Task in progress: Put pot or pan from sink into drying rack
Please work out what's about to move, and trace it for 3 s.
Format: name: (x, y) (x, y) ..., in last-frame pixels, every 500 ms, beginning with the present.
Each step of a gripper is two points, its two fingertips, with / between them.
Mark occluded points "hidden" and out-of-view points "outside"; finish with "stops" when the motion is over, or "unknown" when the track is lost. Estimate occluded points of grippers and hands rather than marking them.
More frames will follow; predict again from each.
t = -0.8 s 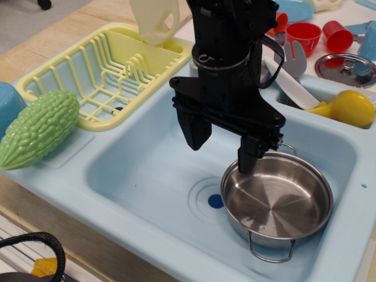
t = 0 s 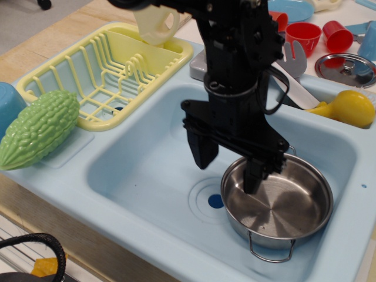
steel pot with two handles: (276, 201) (276, 201) (275, 204) (249, 193) (209, 160) (188, 104) (156, 70)
black robot gripper: (203, 168)/(250, 193) (211, 182)/(247, 201) (219, 188)/(230, 194) (194, 175)/(204, 180) (148, 145)/(160, 150) (129, 101)/(141, 103) (103, 75)/(114, 74)

